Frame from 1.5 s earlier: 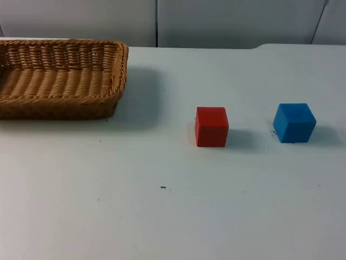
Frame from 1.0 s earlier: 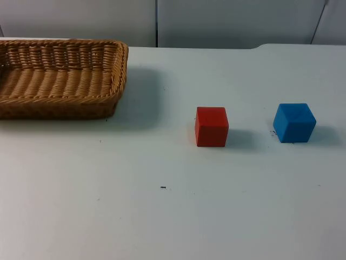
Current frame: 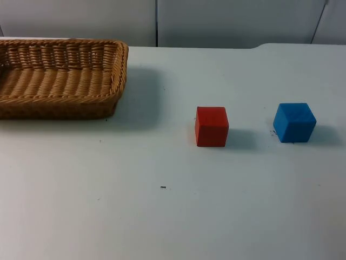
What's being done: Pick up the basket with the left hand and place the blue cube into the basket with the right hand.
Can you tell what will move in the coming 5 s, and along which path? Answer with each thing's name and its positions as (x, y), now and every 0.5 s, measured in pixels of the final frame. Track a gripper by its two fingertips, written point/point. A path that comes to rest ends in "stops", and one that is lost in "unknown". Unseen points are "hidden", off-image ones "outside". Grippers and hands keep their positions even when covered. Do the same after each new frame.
brown wicker basket: (57, 79) (57, 79) (57, 79) (57, 79) (59, 76) (53, 57) (32, 21) (73, 61) (88, 121) (87, 137) (85, 141)
robot's left gripper: outside outside/(28, 37) (25, 111)/(44, 64) (36, 127)/(49, 83) (33, 114)/(34, 106) (26, 96)/(27, 90) outside outside (30, 123)/(36, 120) (20, 118)/(27, 115) (25, 127)/(32, 125)

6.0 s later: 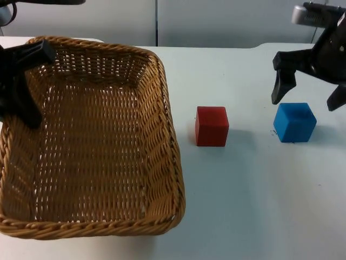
brown wicker basket: (91, 140) (95, 138) (98, 137) stops
blue cube: (295, 123) (295, 123) (297, 122) (312, 69) (300, 1) (206, 1) (164, 32) (137, 73) (124, 107) (122, 121) (122, 122)
robot's left gripper: (32, 129)/(39, 126) (37, 128)/(43, 125) (39, 127)/(46, 124) (40, 127)/(46, 125) (40, 127)/(46, 125) (40, 127)/(46, 125) (40, 127)/(46, 125) (40, 127)/(46, 125) (40, 127)/(46, 124) stops
robot's right gripper: (280, 100)/(323, 104) (276, 125)/(313, 129) (281, 130)/(305, 133) (299, 80)/(325, 82) (291, 3)/(321, 3) outside (139, 33)/(171, 27) (117, 92)/(147, 85) (105, 133)/(132, 124) (102, 140)/(128, 131) (90, 125)/(131, 112)

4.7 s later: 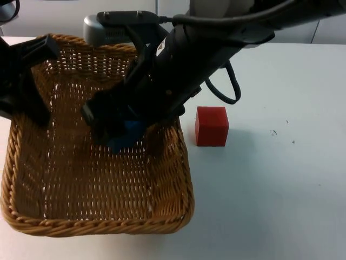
brown wicker basket: (98, 137) (99, 135) (104, 135) (117, 137) (115, 124) (90, 129) (87, 135) (85, 138) stops
blue cube: (122, 124) (122, 120) (125, 120) (136, 125) (134, 113) (109, 116) (109, 122) stops
robot's left gripper: (41, 126)/(47, 124) (42, 125)/(48, 123) (46, 129)/(52, 127) (68, 130)/(73, 127) (76, 120)/(81, 118) (44, 125)/(49, 123) (45, 135)/(50, 133) (38, 140)/(59, 134) (23, 139)/(65, 125) outside/(25, 49) outside
robot's right gripper: (98, 142)/(131, 131) (87, 88)/(131, 76) outside (171, 17)/(214, 1) (232, 8)/outside outside outside outside outside outside outside

